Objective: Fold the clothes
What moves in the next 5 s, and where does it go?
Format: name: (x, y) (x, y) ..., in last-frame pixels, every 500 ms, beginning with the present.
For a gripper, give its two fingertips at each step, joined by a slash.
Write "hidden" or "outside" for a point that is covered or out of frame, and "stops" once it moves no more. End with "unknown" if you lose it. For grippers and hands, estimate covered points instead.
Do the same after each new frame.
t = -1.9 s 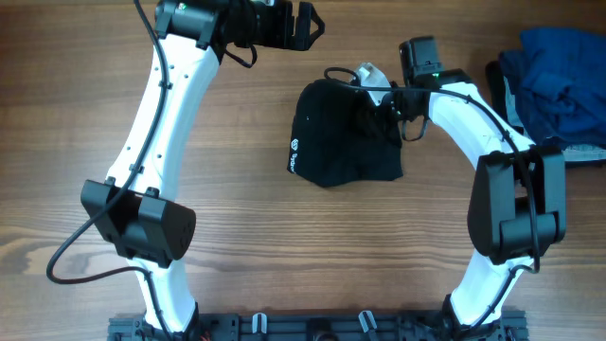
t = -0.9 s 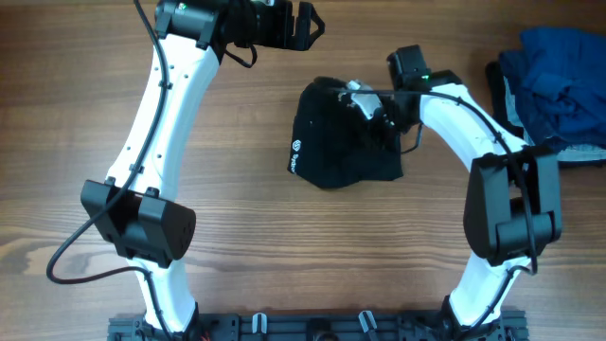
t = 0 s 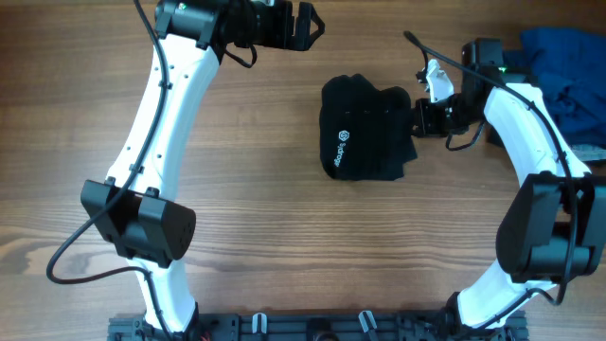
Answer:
black shirt with white logo: (365, 130) (358, 132) (353, 133) (356, 133) (362, 133) (364, 133) (364, 133) (355, 130) (351, 119) (452, 56) (526, 29)
robot's left gripper: (279, 23)/(322, 28) (276, 28)/(320, 34) (272, 27)/(316, 34) (266, 31)/(311, 38) (262, 31)/(308, 37) (247, 29)/(295, 36) (246, 31)/(294, 38) stops
robot's right gripper: (403, 129)/(406, 129) (399, 126)/(430, 128) (360, 100)/(379, 97) (352, 123)/(371, 126) (359, 122)/(380, 127) (399, 113)/(429, 121) (389, 137)/(416, 145) (372, 140)/(383, 144) (375, 116)/(376, 117) (461, 34)/(462, 34) (591, 15)/(592, 15)

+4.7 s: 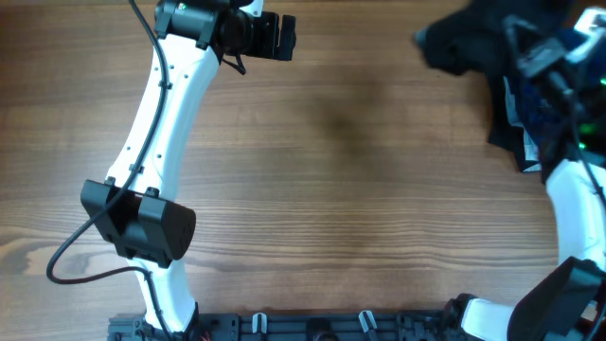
black shirt with white logo: (492, 31) (548, 27) (578, 30) (586, 40) (590, 50) (596, 59) stops
robot's left gripper: (245, 34)/(293, 41) (240, 34)/(288, 41) (235, 33)/(284, 40) (235, 33)/(284, 40) (235, 32)/(284, 38) (236, 29)/(285, 34) (237, 29)/(287, 34) (239, 28)/(288, 32) stops
robot's right gripper: (520, 16)/(520, 17) outside outside outside outside outside outside outside (604, 20)/outside outside outside

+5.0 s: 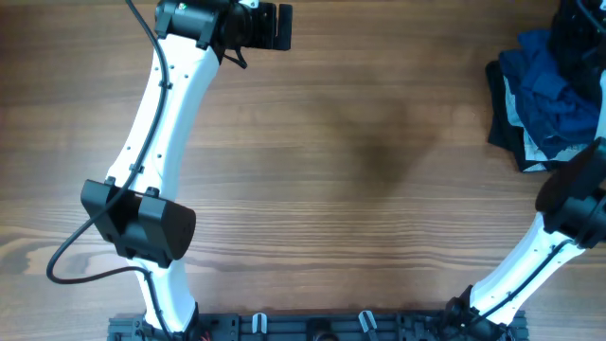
black shirt with white logo: (596, 59) (596, 59) (581, 62) (563, 61) (552, 64) stops
stack of blue, grey and black clothes: (555, 100) (555, 100) (551, 103) (547, 106) (540, 112) stops
robot's left gripper: (240, 23)/(289, 28) (244, 32)/(291, 36) (248, 29)/(295, 34) (248, 29)/(295, 34) (221, 22)/(268, 22) (188, 10)/(242, 8) (186, 40)/(239, 34) stops
robot's right gripper: outside outside (559, 42)/(600, 58) (542, 43)/(583, 57) (527, 28)/(572, 40) outside (444, 16)/(497, 10) (444, 18)/(497, 12) (444, 18)/(497, 12) (460, 15)/outside (450, 100)/(519, 80)

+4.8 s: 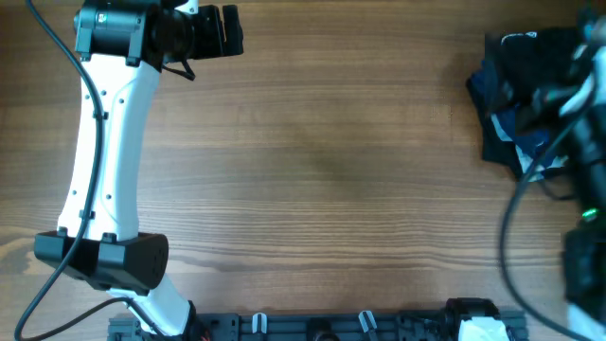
robot's left gripper: (187, 41)/(240, 35) (187, 42)/(240, 35) (187, 42)/(240, 35) (187, 42)/(240, 35) (187, 42)/(240, 36) (170, 14)/(230, 10) (190, 121)/(239, 126) (187, 172)/(233, 178) (172, 182)/(218, 184) (168, 179)/(215, 182) (168, 179)/(215, 182)
robot's right gripper: (484, 40)/(571, 14) (432, 153)/(491, 139) (421, 177)/(474, 166) stops

